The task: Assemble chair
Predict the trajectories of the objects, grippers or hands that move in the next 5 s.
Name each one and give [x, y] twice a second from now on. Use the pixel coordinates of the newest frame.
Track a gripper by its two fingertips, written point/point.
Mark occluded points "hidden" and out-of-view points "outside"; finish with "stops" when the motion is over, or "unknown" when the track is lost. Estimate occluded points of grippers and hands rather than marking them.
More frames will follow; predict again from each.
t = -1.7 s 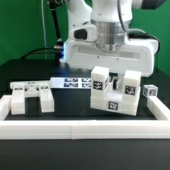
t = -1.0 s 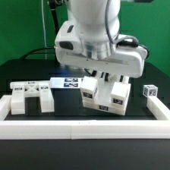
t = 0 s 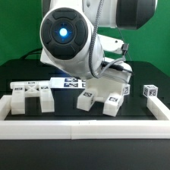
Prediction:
gripper: [84, 68]/[99, 73] [77, 72]/[101, 79] [72, 81]/[96, 88] [67, 82]/[91, 89] [68, 87]/[93, 94] [65, 86]/[92, 91] [58, 86]/[86, 88] [51, 85]/[79, 85] [42, 85]/[71, 83] [28, 84]/[56, 83] [29, 81]/[56, 79]

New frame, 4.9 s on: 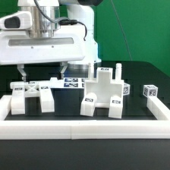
white chair seat with two legs: [103, 92] [103, 92] [103, 92] [103, 92] [103, 92] [103, 92] [103, 92] [107, 92] [109, 93] stops
gripper: [29, 81]/[56, 79] [30, 82]/[56, 79] [31, 87]/[56, 82] [32, 90]/[58, 86] [32, 92]/[58, 88] [32, 97]/[58, 94] [34, 101]/[59, 98] [38, 102]/[63, 99] [37, 102]/[62, 99] [34, 102]/[59, 99] [32, 103]/[57, 100]

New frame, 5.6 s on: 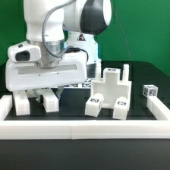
white chair backrest: [34, 97] [35, 96] [41, 85] [45, 81] [52, 68] [65, 58] [71, 55] [86, 54] [96, 55] [106, 57] [110, 58]
gripper: [41, 102]/[53, 101] [42, 102]/[53, 101] [50, 90]/[61, 89] [54, 85]/[65, 83] [59, 75]/[71, 74] [75, 59]/[87, 59] [78, 60]/[90, 60] [91, 59]/[103, 59] [103, 61]/[115, 61] [113, 62]/[126, 62] [119, 64]/[131, 64]

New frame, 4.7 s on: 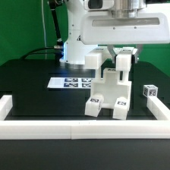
white chair seat with two legs: [109, 93] [108, 93] [107, 92] [107, 92] [106, 92] [106, 91] [107, 86] stops
white chair backrest: [110, 57] [110, 59] [109, 63] [108, 66] [108, 68] [107, 74] [109, 73] stops
gripper: [119, 62]/[131, 62] [118, 64]/[131, 65] [117, 67]/[129, 68] [116, 72]/[128, 73] [116, 73]/[129, 73] [114, 73]/[131, 73] [109, 73]/[136, 73] [109, 67]/[137, 67] [109, 49]/[137, 48] [104, 53]/[131, 53] [99, 58]/[125, 58]

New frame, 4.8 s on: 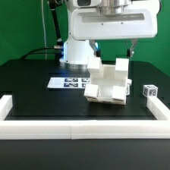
white chair seat with two legs: [107, 86] [107, 87] [107, 90] stops
gripper: [101, 56]/[127, 56] [96, 62]/[122, 62] [95, 68]/[122, 69] [96, 71]/[124, 72] [98, 72]/[126, 72] [100, 66]/[128, 65] [112, 53]/[139, 53] [113, 53]/[141, 53] [133, 56]/[157, 58] [136, 58]/[161, 59] [139, 65]/[163, 67]

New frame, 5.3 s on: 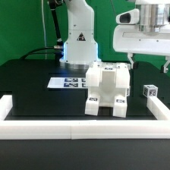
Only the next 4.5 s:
white chair seat with two legs: [107, 91] [107, 91] [107, 91] [103, 92] [99, 93] [92, 94] [89, 95] stops
white chair backrest: [108, 74] [108, 74] [108, 74] [102, 74] [97, 75] [91, 76] [88, 76] stops
gripper: [138, 69]/[162, 72] [135, 72]/[159, 75] [132, 73]/[156, 76] [126, 73]/[151, 76] [120, 75]/[145, 77] [115, 75]/[139, 77] [111, 76]/[136, 78] [128, 70]/[153, 73] [136, 69]/[161, 71] [136, 69]/[161, 71]

